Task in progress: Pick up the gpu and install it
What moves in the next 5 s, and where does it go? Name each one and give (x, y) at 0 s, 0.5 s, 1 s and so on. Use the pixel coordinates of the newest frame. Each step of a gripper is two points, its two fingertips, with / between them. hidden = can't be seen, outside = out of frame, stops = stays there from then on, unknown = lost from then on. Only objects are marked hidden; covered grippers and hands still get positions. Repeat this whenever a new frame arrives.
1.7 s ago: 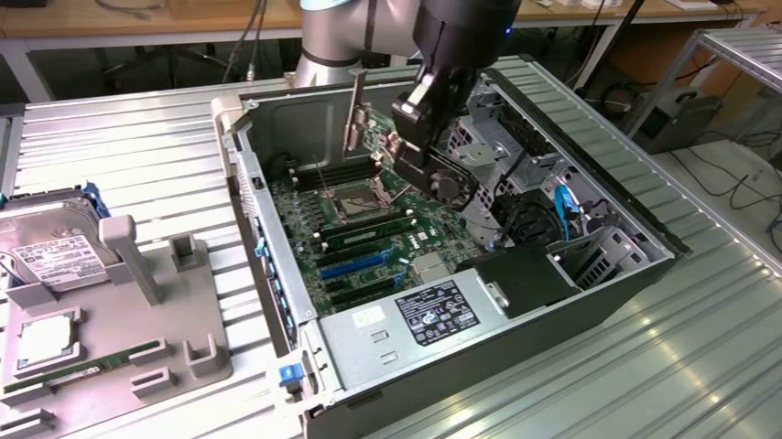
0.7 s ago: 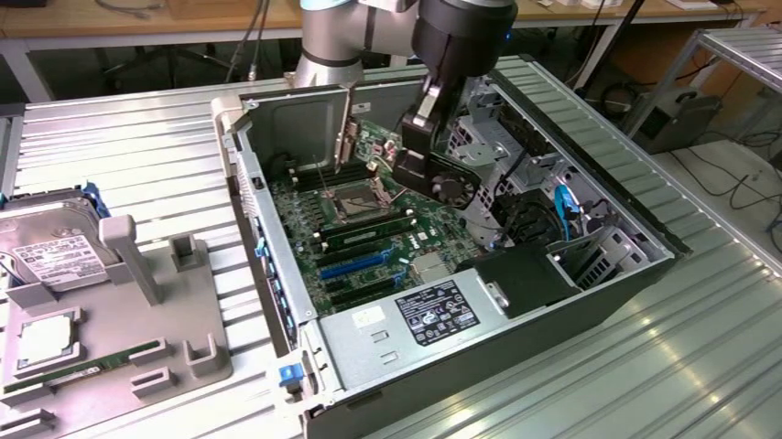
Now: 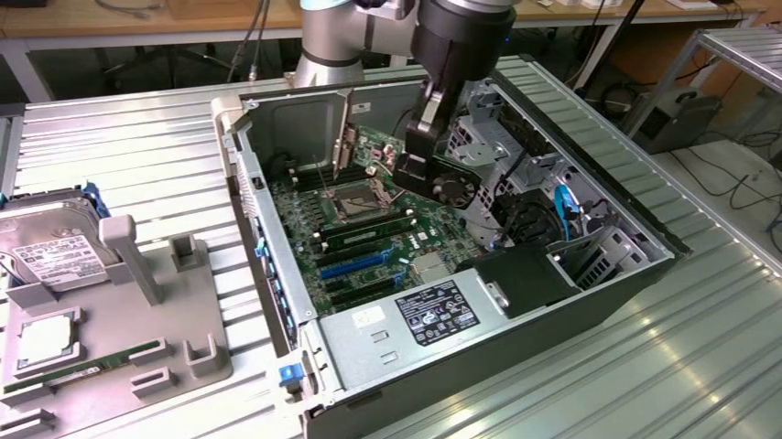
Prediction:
graphics card with black fan: (408, 165) (408, 165) (408, 165) (408, 166) (408, 167) (407, 168) (406, 170) (405, 175) (405, 180) (403, 186) (391, 196)
gripper: (419, 162)/(415, 172) (419, 162)/(415, 172) (419, 163)/(416, 172) (418, 163)/(416, 173) (417, 163)/(417, 173) (416, 163)/(417, 173) (416, 163)/(418, 174) (414, 165)/(419, 176) (413, 168)/(419, 178) (414, 175)/(421, 185) (399, 188)/(405, 199)

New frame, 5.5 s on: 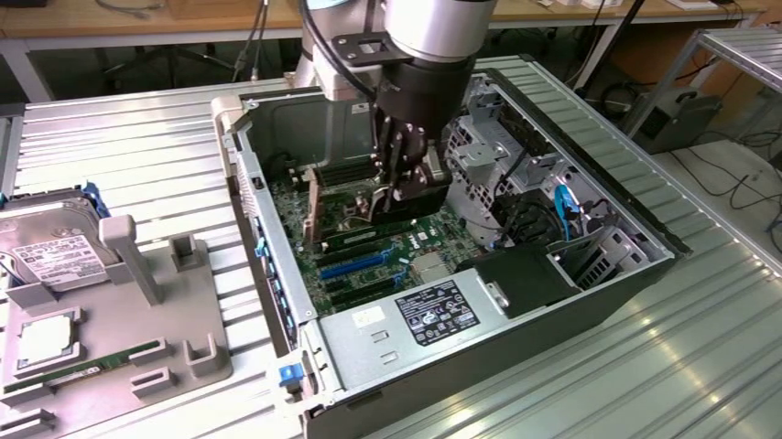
graphics card with black fan: (379, 206) (374, 211) (369, 215) (366, 219) (364, 222) (362, 224) (361, 227) (360, 228) (359, 231) stops
gripper: (387, 196)/(393, 207) (379, 203)/(385, 214) (375, 207)/(381, 218) (372, 212)/(378, 223) (371, 217)/(377, 227) (370, 219)/(376, 230) (368, 222)/(373, 232) (367, 222)/(373, 233) (366, 224)/(371, 234) stops

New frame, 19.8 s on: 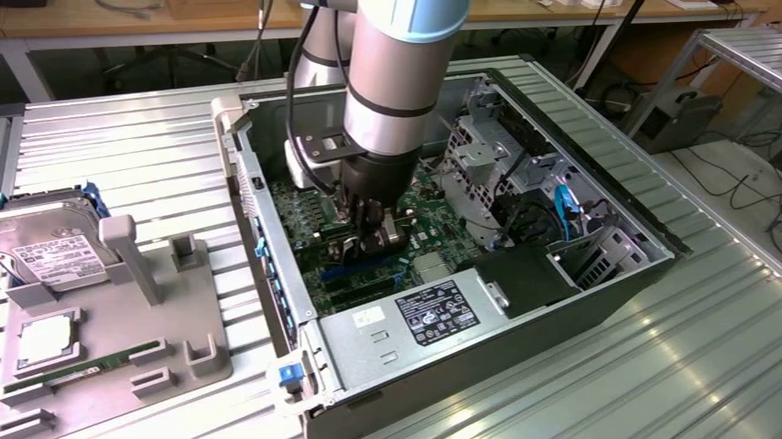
gripper: (358, 243)/(363, 253) (357, 245)/(362, 255) (355, 241)/(359, 251) (355, 242)/(359, 252) (354, 243)/(359, 253) (353, 241)/(360, 256) (353, 234)/(362, 253) (354, 229)/(362, 248) (356, 231)/(361, 242) (357, 234)/(357, 235) (353, 235)/(353, 235)

